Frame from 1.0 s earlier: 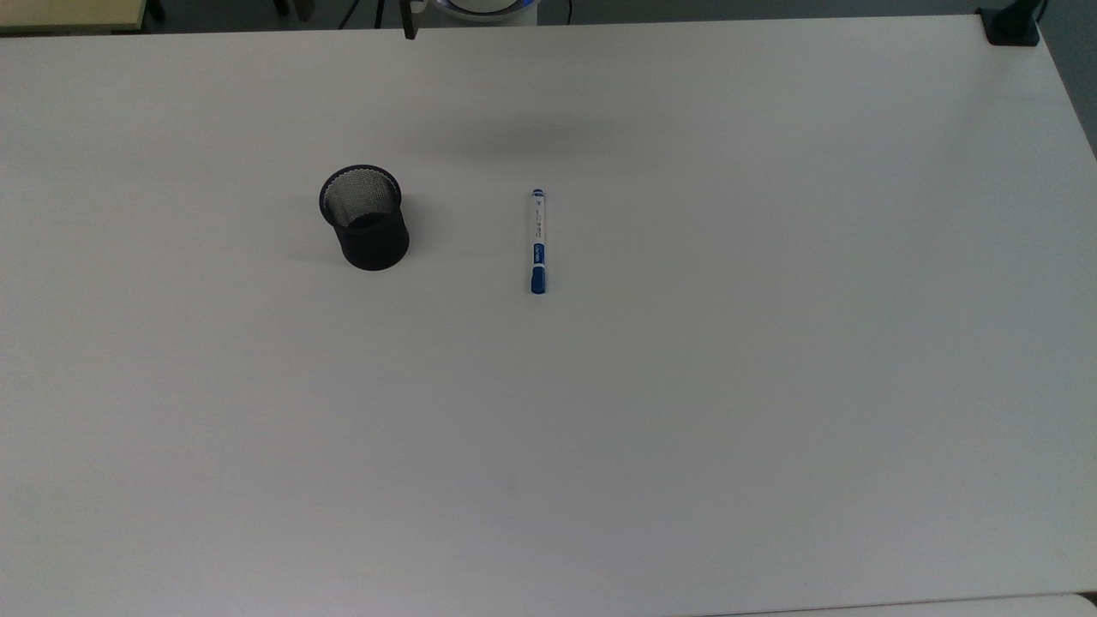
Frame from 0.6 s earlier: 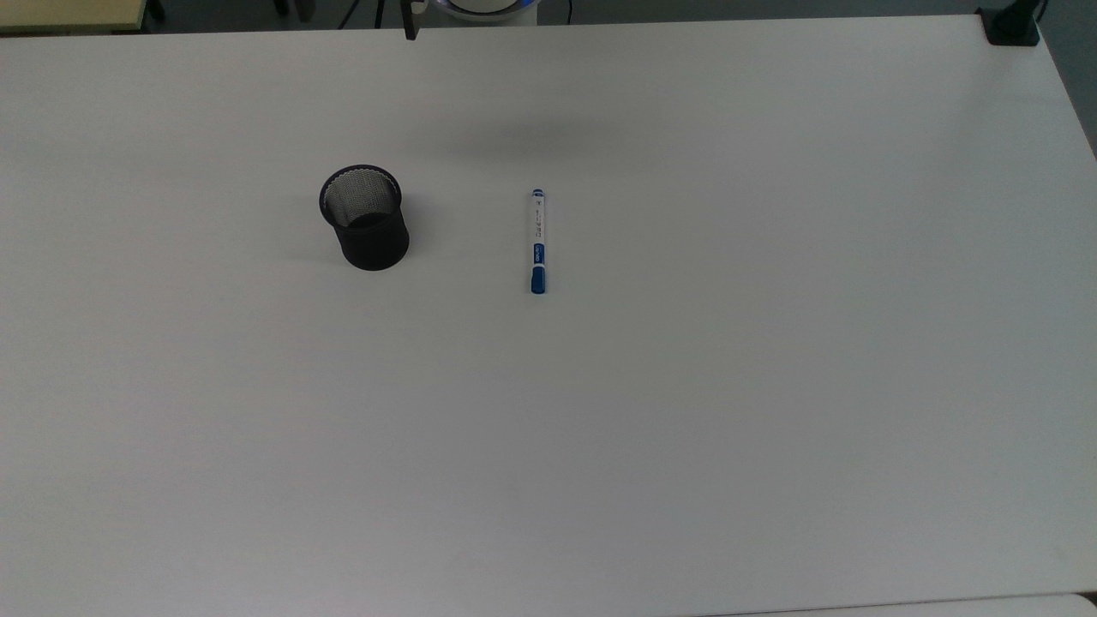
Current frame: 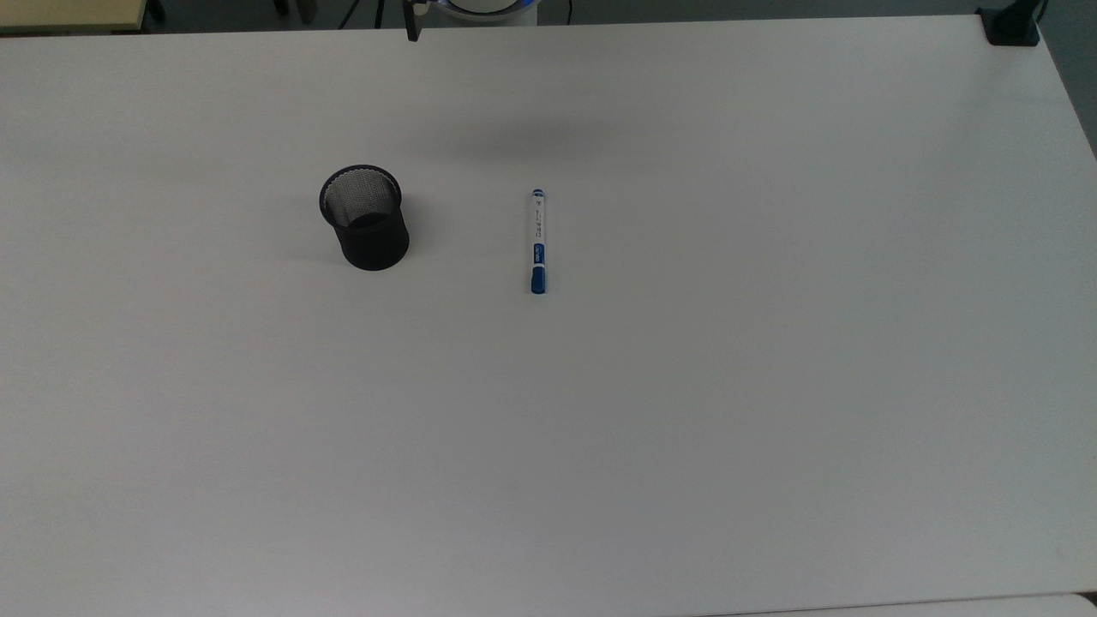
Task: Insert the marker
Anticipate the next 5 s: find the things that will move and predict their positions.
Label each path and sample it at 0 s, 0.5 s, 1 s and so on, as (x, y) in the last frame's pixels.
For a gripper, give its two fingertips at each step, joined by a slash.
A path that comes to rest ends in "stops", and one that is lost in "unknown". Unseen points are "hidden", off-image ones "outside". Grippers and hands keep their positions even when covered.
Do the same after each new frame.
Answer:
blue and white marker: (538, 242) (538, 242) (538, 242) (538, 242) (538, 242) (538, 242) (541, 245) (494, 222) (417, 178) (356, 165) (328, 190)
black two-finger gripper: (307, 22)/(413, 39) (348, 64)/(453, 64) (428, 166)/(521, 163) (477, 233)/(555, 234) (511, 263)/(565, 263) (525, 282)/(564, 282) (531, 288)/(551, 288) (481, 267)/(502, 268) (397, 203)/(419, 207) (333, 184)/(355, 187) (303, 207)/(326, 210)

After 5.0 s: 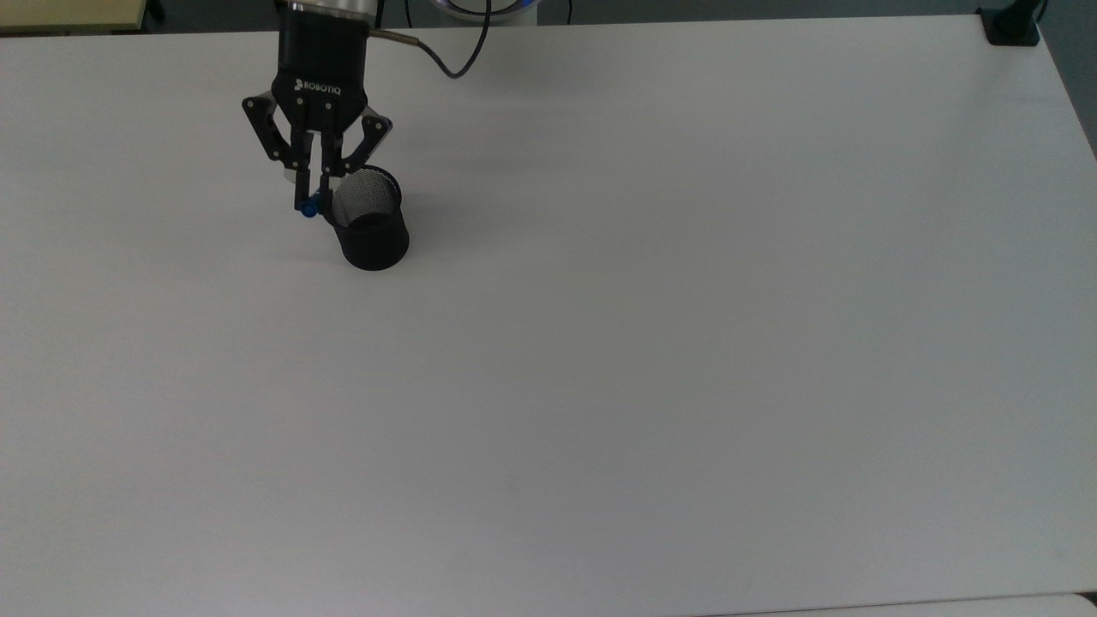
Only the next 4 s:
blue and white marker: (326, 192) (334, 204) (346, 205) (355, 207) (366, 212) stops
black two-finger gripper: (300, 209)/(324, 212) (311, 226)/(335, 230) (326, 231)/(350, 235) (339, 233)/(363, 236) (350, 236)/(376, 238) (336, 230)/(374, 234) (302, 202)/(375, 214) (280, 125)/(378, 148) (283, 75)/(382, 103)

